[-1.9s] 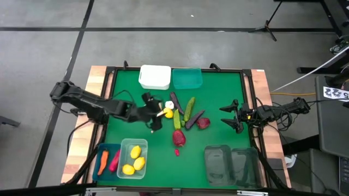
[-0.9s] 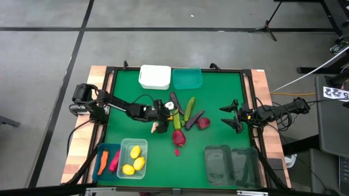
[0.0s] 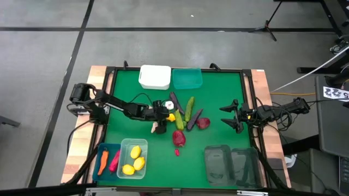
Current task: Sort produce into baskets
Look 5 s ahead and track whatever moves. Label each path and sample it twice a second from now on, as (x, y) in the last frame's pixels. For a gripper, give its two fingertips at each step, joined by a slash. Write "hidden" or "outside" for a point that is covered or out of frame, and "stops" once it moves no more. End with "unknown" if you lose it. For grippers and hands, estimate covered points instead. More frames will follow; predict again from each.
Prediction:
yellow lemon: (171, 117) (157, 140) (140, 151) (134, 154) (135, 158) (131, 161) stops
robot's left gripper: (169, 114)/(170, 121) (160, 129)/(160, 137) (137, 152)/(137, 160) (131, 148)/(133, 155) (135, 149)/(136, 159) (158, 128)/(158, 140) (176, 123)/(175, 135) (183, 130)/(181, 141) (183, 128)/(183, 139) (188, 127)/(186, 139) (185, 131)/(182, 142)

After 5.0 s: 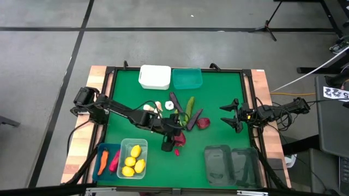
red and yellow mango: (179, 138) (178, 139) (176, 139) (174, 139) (171, 138) (170, 137) (162, 137) (163, 138) stops
robot's left gripper: (185, 131)/(182, 142) (184, 137)/(181, 147) (183, 137)/(180, 147) (184, 138)/(182, 146) (184, 137)/(182, 141) (181, 133)/(180, 139) (176, 130)/(175, 142) (161, 128)/(164, 140) (166, 132)/(167, 143) (166, 134)/(166, 145) (169, 134)/(170, 143)

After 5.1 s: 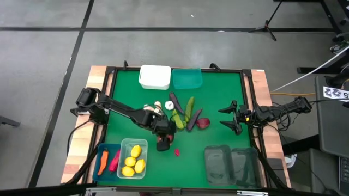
red and yellow mango: (166, 138) (168, 123) (169, 117) (170, 117) (170, 116) (170, 116) (169, 117) (169, 121) (167, 115) (162, 94) (154, 73)
robot's left gripper: (170, 133)/(170, 141) (168, 114)/(170, 122) (166, 100)/(168, 108) (170, 109)/(171, 118) (171, 107)/(172, 115) (172, 110)/(172, 118) (170, 110)/(169, 124) (169, 115)/(166, 127) (169, 117)/(167, 127) (163, 92)/(165, 103) (148, 64)/(156, 70)

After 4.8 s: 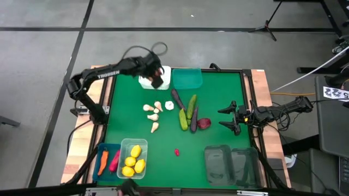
red and yellow mango: (155, 73) (153, 72) (152, 74) (151, 78) (154, 80) (158, 81) stops
dark red round fruit: (204, 123) (204, 123) (204, 123) (204, 123) (204, 123) (204, 123) (204, 123) (203, 120) (200, 117) (190, 104) (173, 82)
robot's left gripper: (153, 71)/(160, 79) (147, 64)/(155, 70) (150, 71)/(157, 78) (151, 72)/(159, 81) (153, 74)/(160, 84) (162, 95)/(166, 107) (166, 105)/(169, 118) (164, 106)/(167, 119) (164, 107)/(167, 119) (159, 103)/(162, 116) (153, 103)/(157, 116)
robot's right gripper: (219, 122)/(218, 112) (219, 122)/(218, 112) (219, 122)/(218, 112) (219, 122)/(218, 112) (218, 115)/(219, 105) (211, 120)/(213, 110) (204, 127)/(206, 116) (203, 127)/(205, 116) (200, 123)/(202, 116) (191, 106)/(194, 97) (172, 85)/(176, 77)

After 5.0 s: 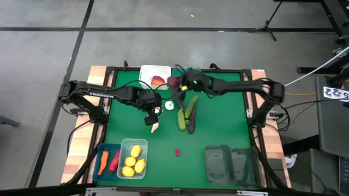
dark red round fruit: (173, 82) (168, 76) (163, 72) (164, 74) (164, 74) (164, 74) (164, 74) (164, 74) (164, 74) (164, 74) hidden
small cream garlic: hidden hidden hidden hidden (149, 108) (150, 108) (151, 107) (166, 93) (178, 80) (187, 74) (192, 78)
robot's left gripper: (153, 103)/(157, 116) (149, 104)/(152, 117) (149, 103)/(152, 116) (145, 103)/(147, 115) (149, 101)/(149, 113) (148, 101)/(148, 112) (147, 104)/(147, 110) (157, 96)/(157, 101) (177, 73)/(179, 77) (183, 71)/(185, 76) (177, 81)/(178, 89)
robot's right gripper: (172, 85)/(176, 77) (162, 73)/(166, 66) (161, 74)/(167, 65) (175, 79)/(178, 68) (196, 87)/(198, 74) (210, 105)/(211, 91) (216, 116)/(217, 102) (224, 121)/(226, 107) stops

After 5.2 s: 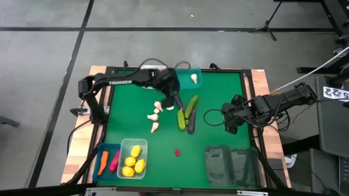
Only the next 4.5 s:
white garlic bulb: (170, 105) (170, 105) (170, 105) (170, 105) (170, 106) (174, 90) (178, 74) (181, 76) (187, 81) (187, 80)
robot's left gripper: (176, 90)/(176, 99) (175, 99)/(177, 109) (170, 100)/(172, 109) (170, 102)/(172, 106) (171, 105)/(171, 105) (179, 97)/(179, 98) (177, 73)/(177, 73) (179, 73)/(179, 74) (179, 73)/(182, 77) (173, 80)/(174, 86)
robot's right gripper: (223, 122)/(228, 109) (223, 122)/(227, 109) (220, 123)/(225, 110) (220, 123)/(224, 110) (220, 123)/(224, 110) (220, 123)/(224, 110) (220, 122)/(224, 109) (220, 121)/(224, 109) (219, 121)/(224, 109) (229, 115)/(231, 99)

